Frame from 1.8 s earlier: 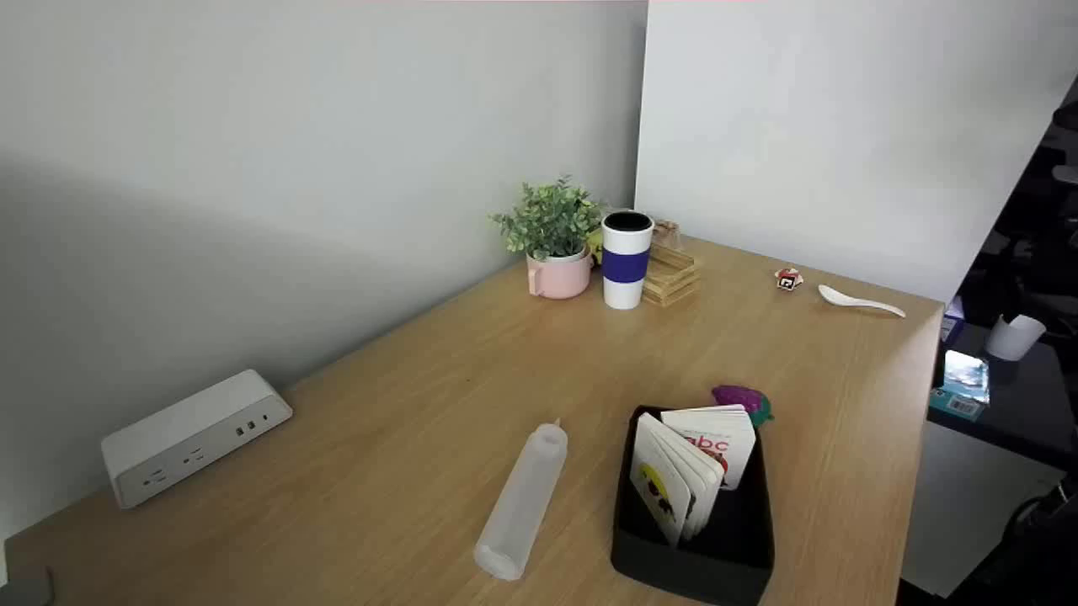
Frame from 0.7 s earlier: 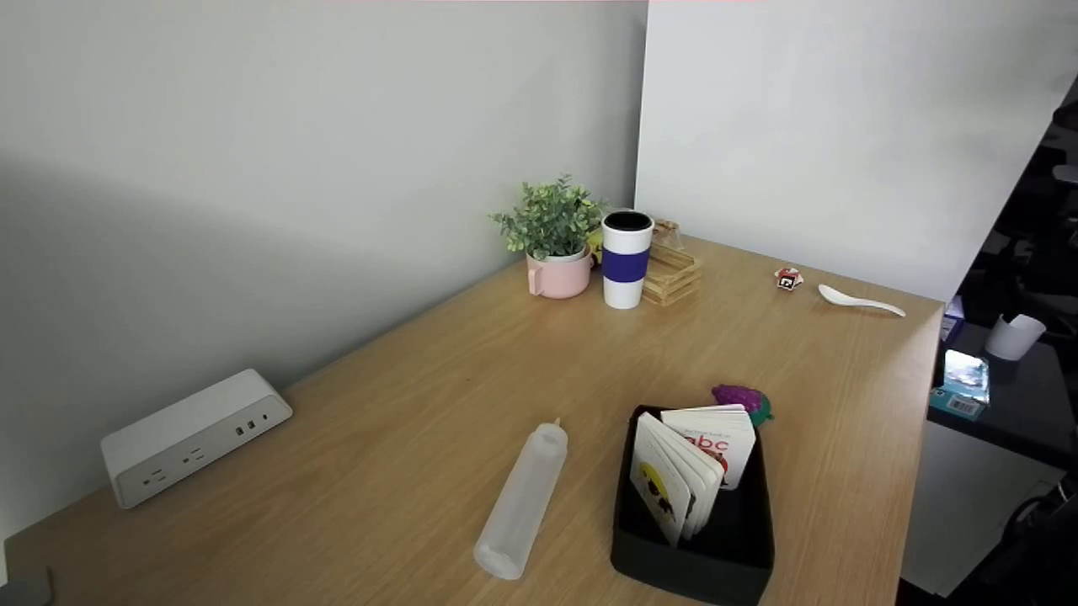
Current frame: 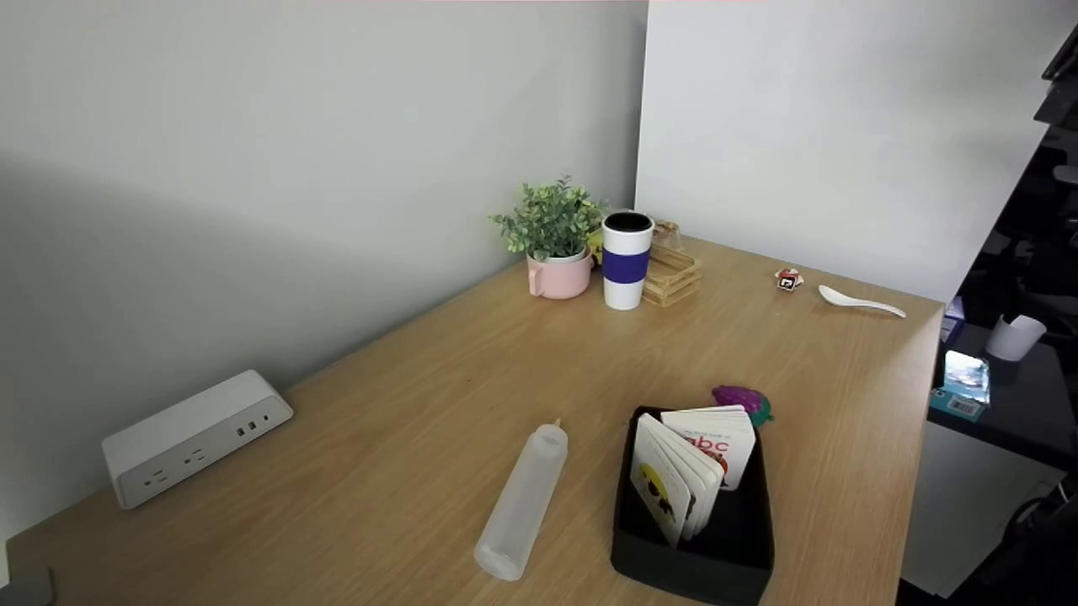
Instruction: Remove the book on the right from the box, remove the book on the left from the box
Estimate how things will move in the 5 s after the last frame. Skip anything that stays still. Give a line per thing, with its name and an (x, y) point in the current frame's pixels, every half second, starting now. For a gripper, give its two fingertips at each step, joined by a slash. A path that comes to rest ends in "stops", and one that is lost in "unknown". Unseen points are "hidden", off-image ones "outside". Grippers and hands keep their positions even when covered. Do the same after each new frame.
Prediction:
gripper: (1049, 120)/outside (1055, 116)/outside (1009, 157)/outside (959, 220)/(1044, 234) (954, 221)/(1039, 235) (897, 246)/(983, 268) (837, 310)/(929, 345) (728, 315)/(774, 360) (703, 290)/(720, 333) (702, 290)/(720, 333) (691, 344)/(717, 395)

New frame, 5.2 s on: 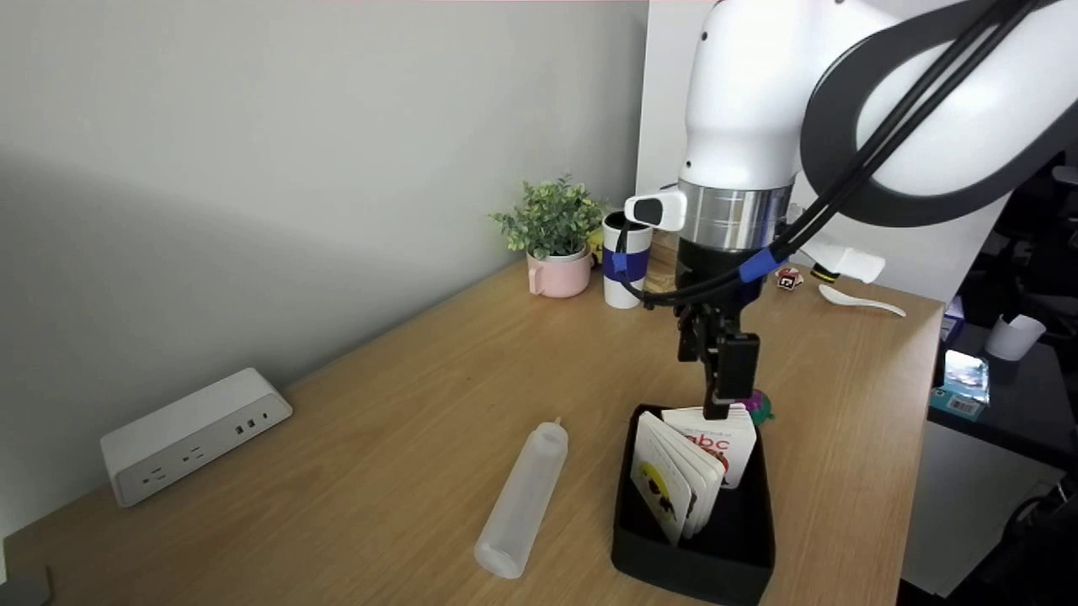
abc bear board book: (706, 444) (706, 444) (706, 444) (706, 444) (704, 444) (701, 442) (701, 432) (697, 396) (696, 344) (700, 321) (692, 342)
gripper: (686, 362)/(714, 414) (685, 373)/(712, 424) (688, 385)/(717, 437) (692, 394)/(722, 445) (702, 415)/(718, 444) (711, 427)/(716, 435) (709, 421)/(714, 429) (702, 378)/(706, 386) (704, 325)/(708, 332) (711, 306)/(713, 313) (702, 327)/(703, 334)

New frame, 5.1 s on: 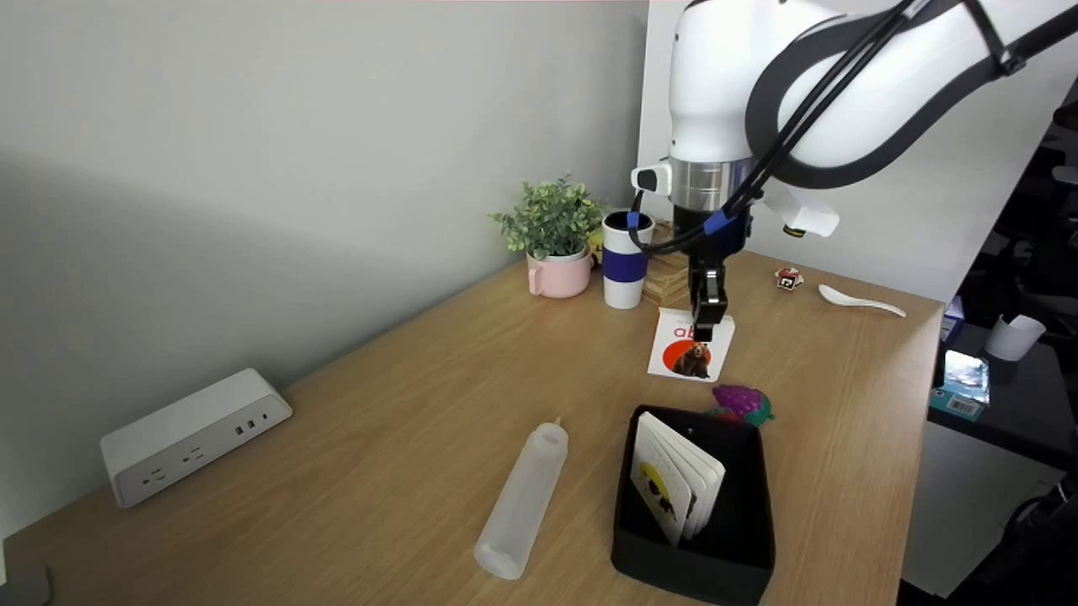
abc bear board book: (691, 345) (677, 363) (668, 362) (662, 369) stops
gripper: (700, 333)/(702, 339) (686, 353)/(687, 359) (679, 347)/(680, 359) (675, 332)/(681, 366) (664, 306)/(671, 349) (660, 265)/(672, 319) (647, 307)/(642, 367) (623, 333)/(579, 378) (625, 357)/(571, 394) (632, 359)/(574, 394) (666, 402)/(600, 437)

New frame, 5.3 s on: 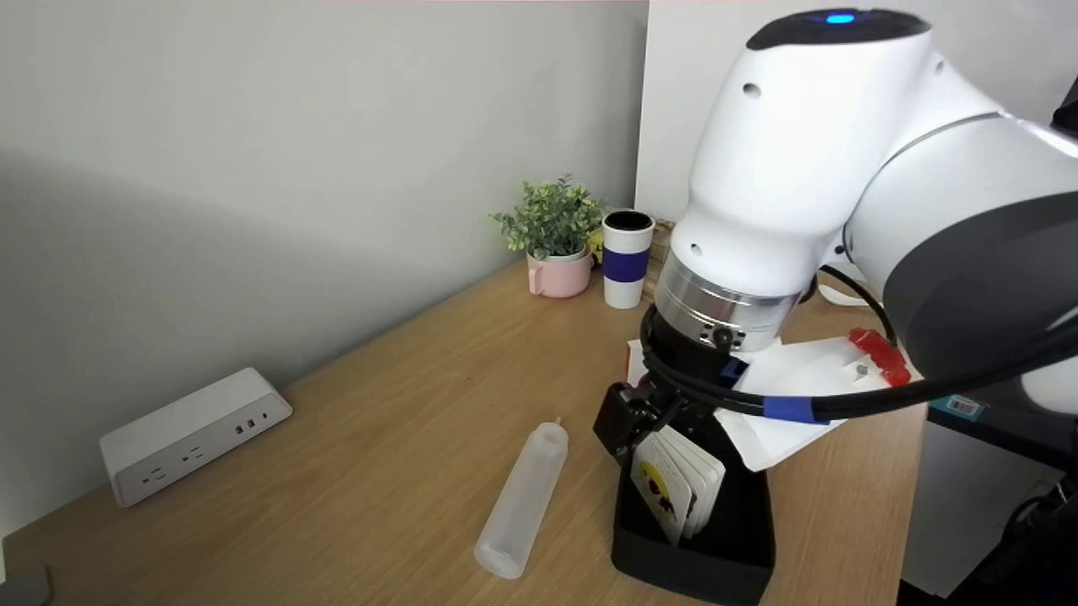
cow board book: (675, 476) (675, 476) (674, 478) (669, 471) (663, 454) (671, 437) (695, 423) (718, 408) (733, 379) (744, 331) (768, 342)
gripper: (688, 422)/(621, 458) (699, 445)/(639, 478) (685, 473)/(660, 487) (676, 477)/(666, 483) (670, 471)/(660, 477) (667, 413)/(656, 421) (707, 393)/(700, 404) (733, 390)/(730, 402) (736, 383)/(733, 395) (747, 321)/(744, 331) (770, 334)/(773, 343)

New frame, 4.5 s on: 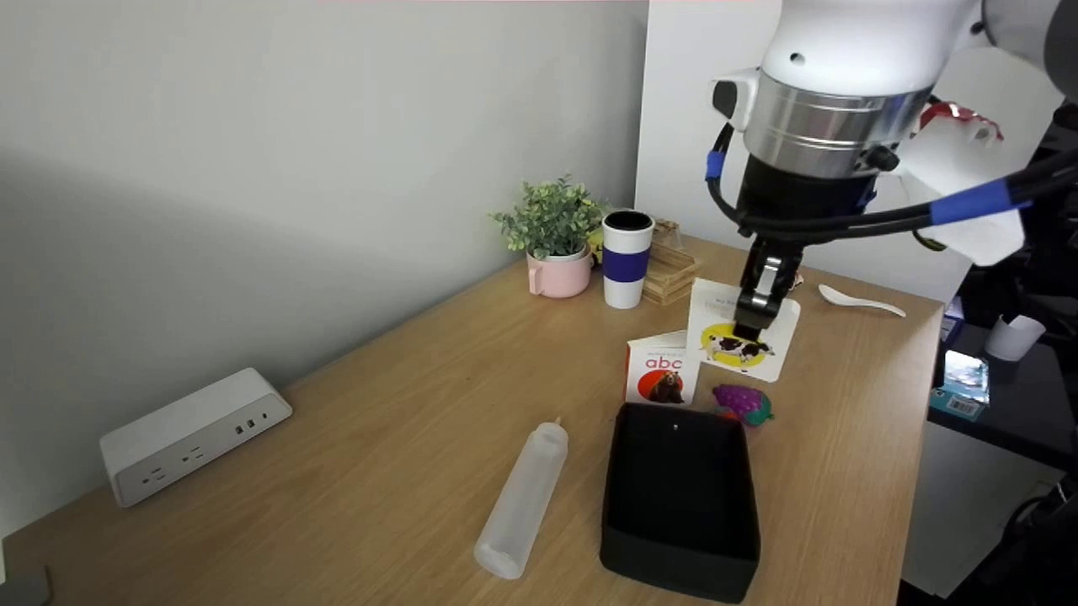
cow board book: (743, 330) (766, 341) (790, 355) (783, 327) (777, 247) (779, 228) (770, 231) (729, 231) (701, 256) (693, 288) (696, 301)
gripper: (746, 325)/(743, 334) (768, 332)/(771, 341) (792, 344)/(798, 352) (785, 317)/(790, 325) (783, 231)/(785, 237) (785, 215)/(786, 220) (781, 223)/(784, 229) (733, 215)/(736, 221) (703, 251)/(705, 256) (697, 287)/(699, 291) (700, 298)/(703, 301)

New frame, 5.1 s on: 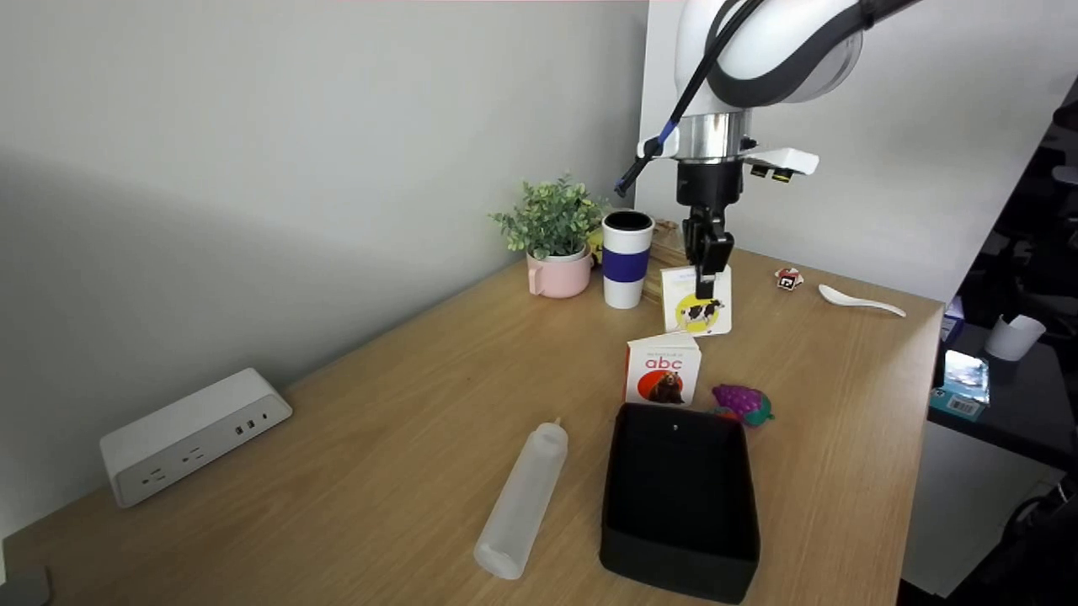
cow board book: (697, 301) (706, 305) (702, 305) (673, 319) (661, 329) (652, 330) (647, 328) stops
gripper: (701, 296)/(704, 300) (710, 298)/(713, 303) (707, 299)/(709, 303) (678, 312)/(679, 316) (668, 328)/(667, 332) (662, 329)/(661, 332) (650, 326)/(648, 331) (655, 329)/(648, 345) (659, 320)/(646, 349) (658, 319)/(644, 347) (649, 308)/(635, 336)

